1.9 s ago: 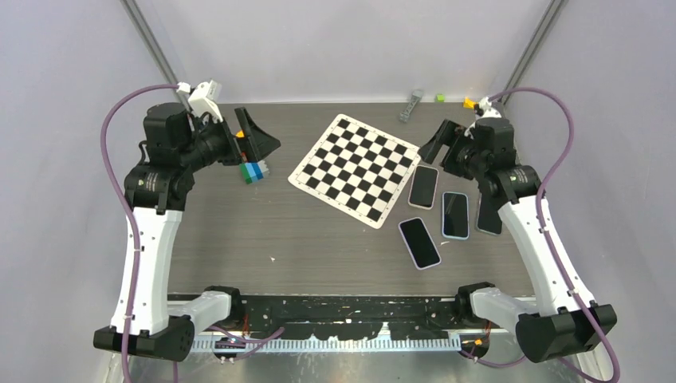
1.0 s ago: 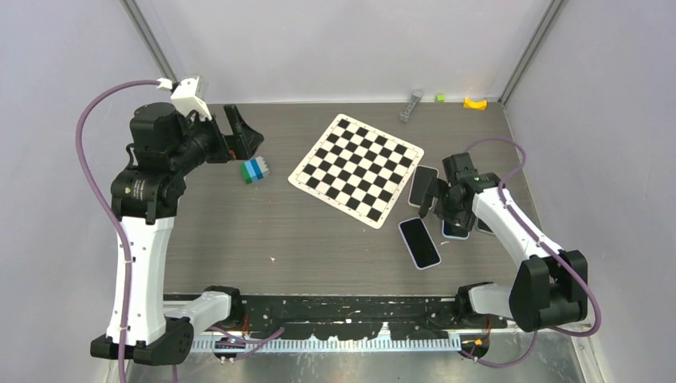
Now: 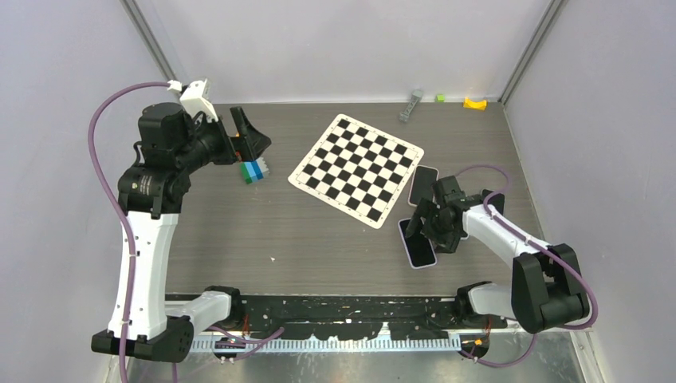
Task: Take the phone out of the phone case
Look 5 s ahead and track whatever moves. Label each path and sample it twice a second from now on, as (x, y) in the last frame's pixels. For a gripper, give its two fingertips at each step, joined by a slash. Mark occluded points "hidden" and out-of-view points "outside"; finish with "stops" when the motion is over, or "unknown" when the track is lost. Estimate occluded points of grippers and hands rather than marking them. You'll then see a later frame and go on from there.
black smartphone: (417, 242) (412, 241) (408, 240) (389, 237) (358, 231) (342, 224) (326, 196) (292, 119) (292, 115) stops
lavender phone case: (417, 242) (412, 241) (408, 240) (389, 237) (358, 231) (342, 224) (326, 196) (292, 119) (292, 115) stops
robot's left gripper: (239, 140)/(270, 138) (239, 141)/(270, 139) (241, 145)/(271, 142) (291, 204)/(308, 188) (328, 224)/(343, 210) (334, 218)/(339, 213) (324, 194)/(326, 192) (285, 110)/(285, 109) stops
robot's right gripper: (408, 236)/(434, 250) (396, 244)/(426, 251) (396, 246)/(418, 247) (386, 245)/(410, 247) (346, 236)/(366, 237) (331, 230)/(351, 230) (332, 208)/(357, 210) (329, 155)/(343, 161) (303, 149)/(309, 150) (302, 146)/(309, 146) (304, 135)/(307, 136)

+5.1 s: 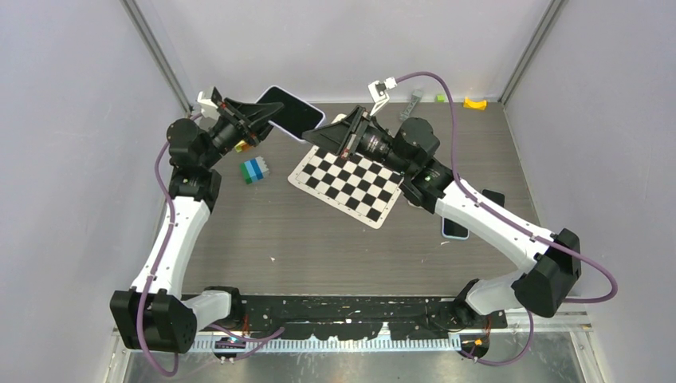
black smartphone: (290, 113) (299, 121) (305, 125) (302, 125) (295, 116) (294, 114) (291, 104) (289, 100) stops
lavender phone case: (290, 113) (299, 121) (305, 125) (302, 125) (295, 117) (294, 115) (291, 105) (289, 102) stops
robot's left gripper: (284, 107)/(283, 105) (295, 115)/(293, 113) (306, 126)/(304, 123) (292, 118)/(290, 115) (290, 106)/(289, 104) (290, 106)/(289, 104) (287, 98)/(286, 96) (282, 88)/(280, 86) stops
robot's right gripper: (304, 135)/(306, 135) (307, 142)/(309, 140) (316, 154)/(318, 153) (331, 157)/(348, 149) (331, 124)/(339, 129) (328, 115)/(333, 121) (330, 112)/(330, 112) (329, 110)/(329, 122) (321, 108)/(320, 114) (317, 104)/(316, 107) (321, 99)/(317, 102)

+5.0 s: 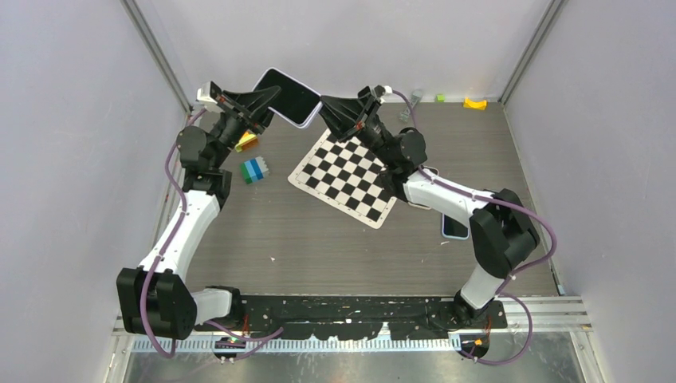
black smartphone: (287, 97) (289, 98) (292, 108) (293, 113) (292, 111) (286, 105) (274, 102) (276, 110) (284, 130) stops
lavender phone case: (287, 97) (289, 98) (292, 108) (293, 113) (292, 112) (286, 105) (275, 103) (277, 112) (285, 132) stops
robot's left gripper: (282, 90)/(280, 88) (280, 87)/(279, 85) (286, 101)/(284, 99) (288, 103)/(286, 101) (286, 101)/(285, 99) (279, 96)/(277, 94) (267, 94)/(265, 92) (267, 104)/(265, 101) (279, 125)/(277, 123) stops
robot's right gripper: (321, 98)/(317, 102) (319, 95)/(317, 98) (329, 97)/(320, 112) (319, 110)/(316, 121) (317, 110)/(316, 114) (312, 102)/(307, 107) (301, 100)/(297, 106) (300, 106)/(301, 110) (329, 105)/(331, 111) (306, 128)/(307, 131) (304, 131)/(307, 135)

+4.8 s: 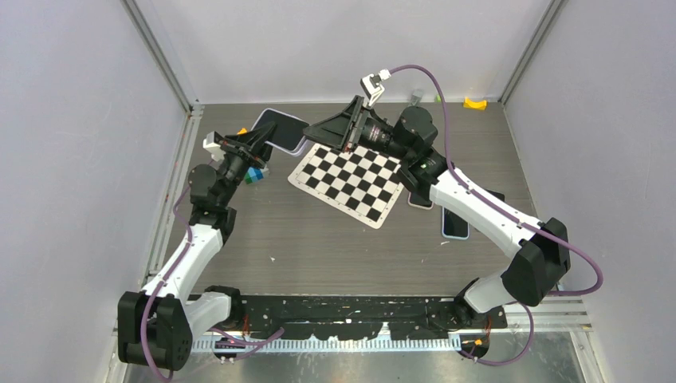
black smartphone: (281, 130) (285, 129) (285, 130) (281, 130) (283, 126) (282, 129) (284, 131) (280, 133) (271, 138) (269, 177) (266, 214)
lavender phone case: (281, 132) (285, 131) (285, 132) (281, 132) (283, 128) (282, 131) (284, 134) (280, 139) (261, 163) (239, 203) (232, 226)
robot's left gripper: (277, 125)/(275, 123) (277, 124)/(275, 122) (282, 119)/(281, 117) (285, 153)/(290, 140) (288, 168)/(294, 156) (289, 160)/(293, 146) (289, 157)/(290, 149) (283, 157)/(285, 152) (256, 177)/(256, 176) (238, 225)/(239, 224) (230, 240)/(233, 236)
robot's right gripper: (305, 130)/(307, 134) (301, 128)/(308, 135) (298, 134)/(298, 134) (297, 131)/(297, 132) (296, 130)/(296, 132) (294, 132)/(294, 133) (296, 134)/(295, 136) (292, 140)/(292, 142) (283, 134)/(283, 135) (281, 182)/(282, 183) (275, 213)/(276, 213)

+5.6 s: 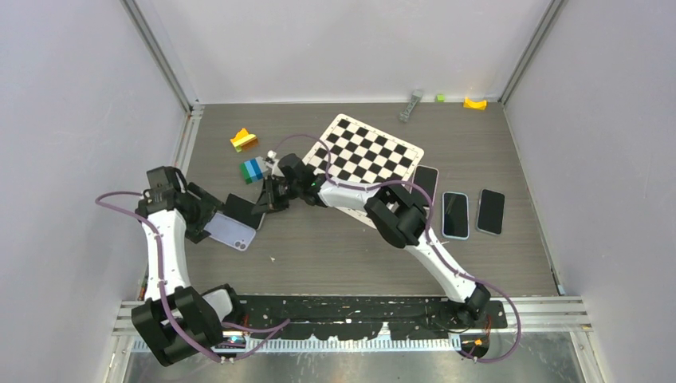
smartphone in cream case: (424, 186) (424, 186) (424, 186) (424, 186) (424, 186) (422, 185) (413, 177) (351, 187) (303, 195) (294, 197) (284, 161)
robot's left gripper: (210, 232)/(223, 211) (217, 227)/(232, 204) (242, 207)/(260, 189) (261, 196)/(279, 182) (260, 197)/(280, 184) (257, 197)/(277, 184) (259, 193)/(278, 178) (280, 197)/(292, 178) (285, 193)/(295, 178) (287, 189)/(288, 187) (280, 161)/(281, 159)
robot's right gripper: (254, 216)/(255, 216) (250, 217)/(269, 216) (314, 191)/(341, 188) (401, 188)/(429, 196) (409, 189)/(436, 199) (413, 191)/(431, 198) (407, 183)/(428, 193) (344, 191)/(362, 198) (294, 206)/(313, 204) (286, 209)/(305, 205) (295, 189)/(317, 184)

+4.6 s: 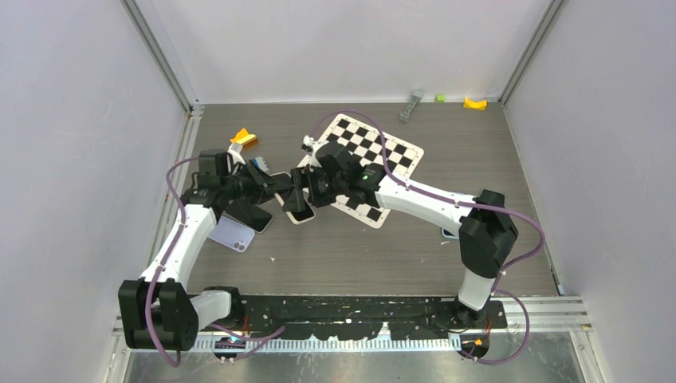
smartphone in cream case: (293, 198) (282, 151) (271, 104) (272, 98) (273, 99) (277, 103) (288, 114) (289, 122) (287, 121) (286, 120) (283, 116)
robot's left gripper: (286, 189)/(287, 187) (274, 145)/(275, 144) (262, 91)/(261, 89) (263, 87)/(262, 85) (265, 89)/(264, 87) (270, 91)/(269, 89) (284, 107)/(283, 105) (283, 114)/(283, 112) (281, 112)/(280, 110) (278, 109)/(278, 107) (275, 106)/(274, 104)
robot's right gripper: (286, 209)/(306, 204) (307, 171)/(328, 167) (306, 148)/(314, 145) (294, 148)/(298, 143) (286, 135)/(288, 134) (290, 134)/(291, 134) (303, 143)/(305, 141) (315, 151)/(337, 139) (321, 122)/(329, 127) (318, 122)/(320, 127) (312, 119)/(312, 119)

